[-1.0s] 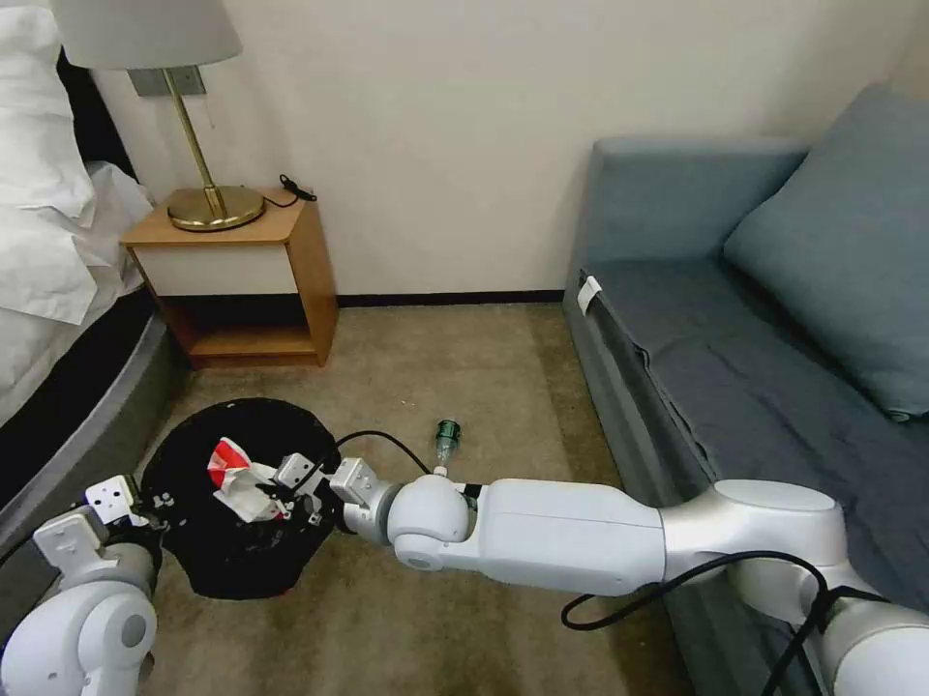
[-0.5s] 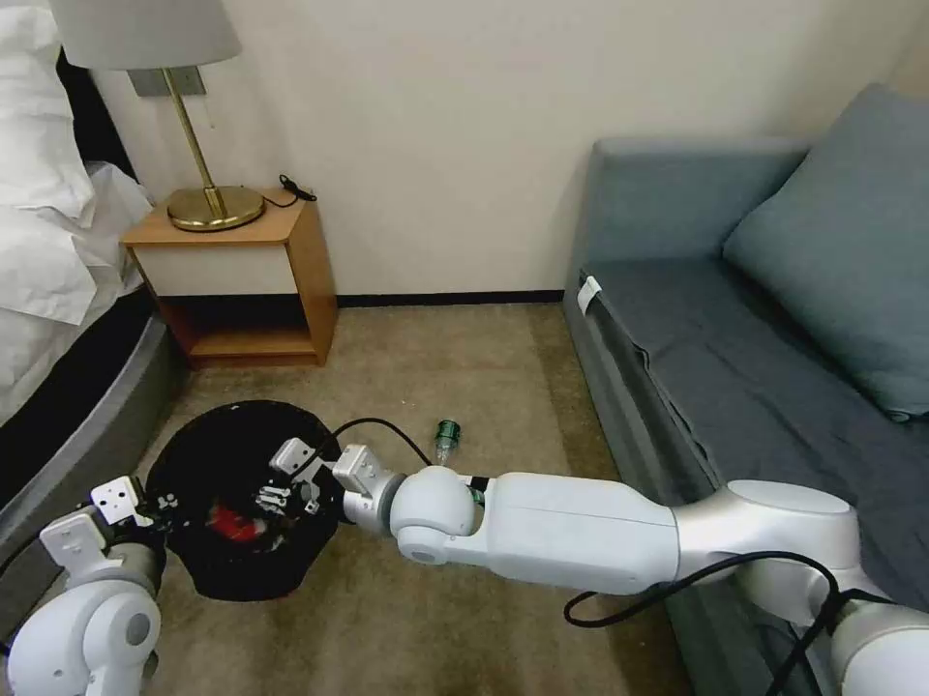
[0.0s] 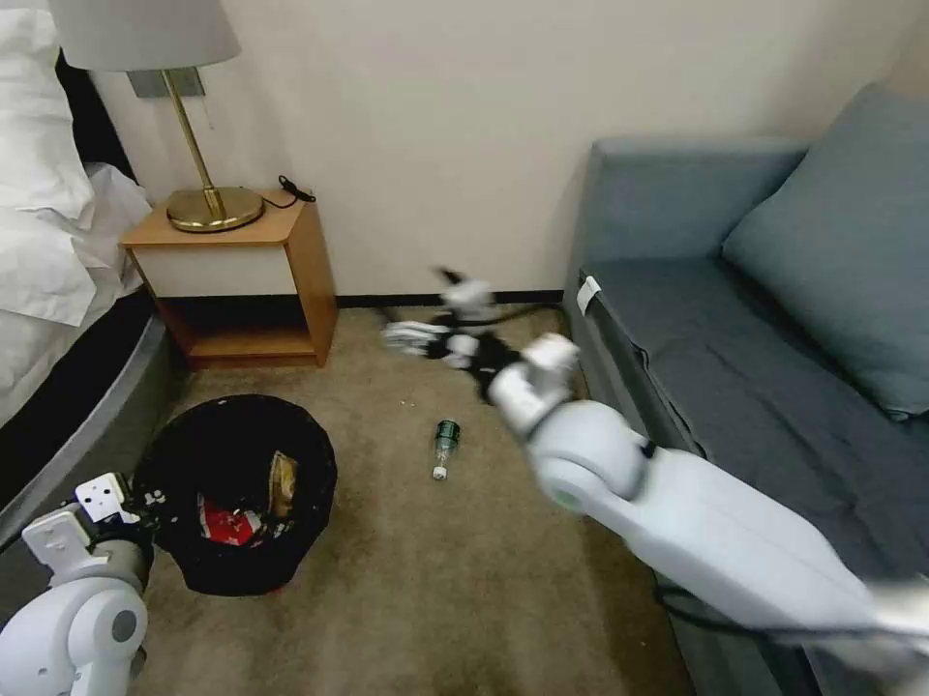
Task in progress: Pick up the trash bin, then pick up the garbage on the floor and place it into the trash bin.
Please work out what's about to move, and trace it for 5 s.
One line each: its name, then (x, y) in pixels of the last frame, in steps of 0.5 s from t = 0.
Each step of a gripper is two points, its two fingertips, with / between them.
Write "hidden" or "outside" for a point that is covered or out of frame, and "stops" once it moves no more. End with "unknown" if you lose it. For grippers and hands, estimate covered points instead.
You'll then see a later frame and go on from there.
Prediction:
black trash bin: (235, 494) (229, 497) (226, 497) (227, 497) (224, 501) (220, 506) (215, 509) (210, 510) (209, 510) (217, 507) (227, 503)
red and white wrapper: (228, 522) (222, 526) (219, 528) (221, 528) (218, 531) (212, 536) (207, 540) (200, 541) (201, 540) (210, 536) (220, 533)
plastic bottle with green label: (446, 448) (446, 448) (446, 465) (444, 491) (443, 500) (443, 500) hidden hidden hidden hidden hidden
yellow-brown wrapper: (282, 486) (275, 488) (273, 489) (274, 489) (271, 491) (267, 496) (262, 499) (256, 499) (257, 499) hidden hidden
robot's left gripper: (154, 491)/(156, 490) (146, 496)/(148, 495) (145, 496)/(147, 495) (149, 496)/(151, 495) (146, 499)/(148, 497) (139, 503)/(141, 502) (133, 510)/(135, 509) (125, 510)/(128, 509) (124, 510)/(127, 509) (126, 504)/(128, 503) (143, 501)/(146, 500)
robot's right gripper: (447, 271)/(382, 301) (540, 348)/(471, 369) (526, 355)/(459, 379) (523, 357)/(458, 382) (478, 398)/(424, 409) (487, 462)/(441, 471) (475, 481)/(431, 492) (477, 488)/(438, 501) (470, 488)/(454, 494) (469, 442)/(460, 446) (331, 379)/(318, 383)

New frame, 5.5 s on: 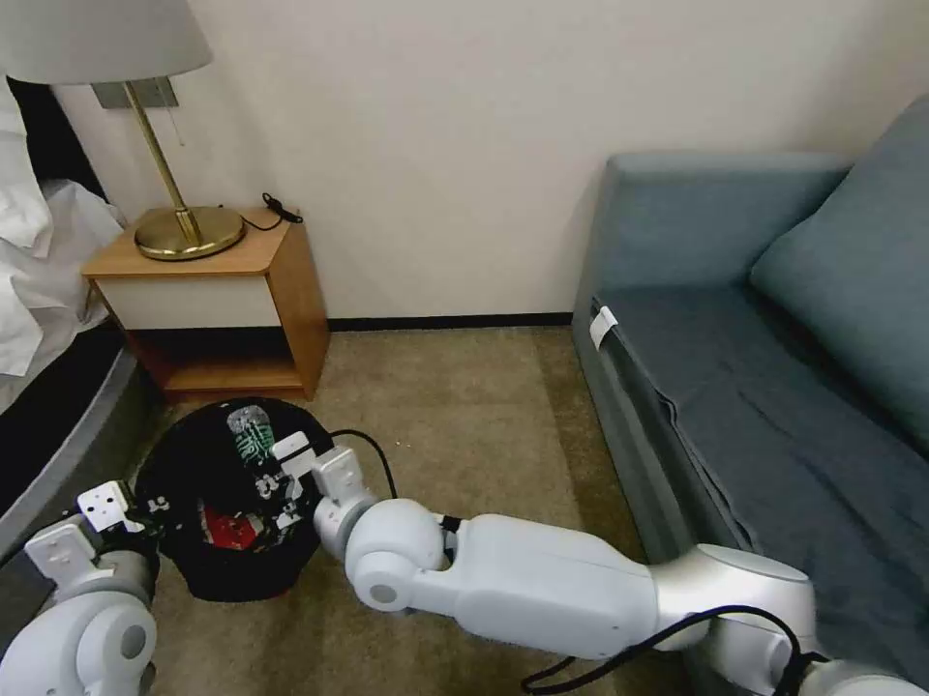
black trash bin: (237, 499) (244, 501) (251, 504) (271, 519) (285, 533) stops
red and white wrapper: (229, 529) (239, 532) (249, 535) (267, 550) (282, 563) stops
plastic bottle with green label: (260, 452) (267, 480) (273, 508) (293, 534) hidden hidden hidden hidden hidden hidden hidden
yellow-brown wrapper: hidden hidden (300, 497) (314, 506) (327, 515) stops
robot's left gripper: (156, 496)/(158, 495) (167, 496)/(169, 495) (172, 497)/(174, 496) (211, 520)/(212, 518) (219, 546)/(221, 544) (198, 535)/(220, 520) (135, 476)/(199, 450) (151, 420)/(230, 410) (165, 420)/(246, 415) (196, 424)/(272, 423) (198, 425)/(274, 424)
robot's right gripper: (271, 460)/(258, 467) (272, 476)/(242, 495) (290, 456)/(225, 496) (328, 351)/(256, 379) (345, 366)/(276, 392) (354, 372)/(286, 396) (397, 328)/(332, 344) (658, 268)/(578, 284) (701, 371)/(615, 370) (709, 390)/(623, 382) (706, 390)/(620, 382)

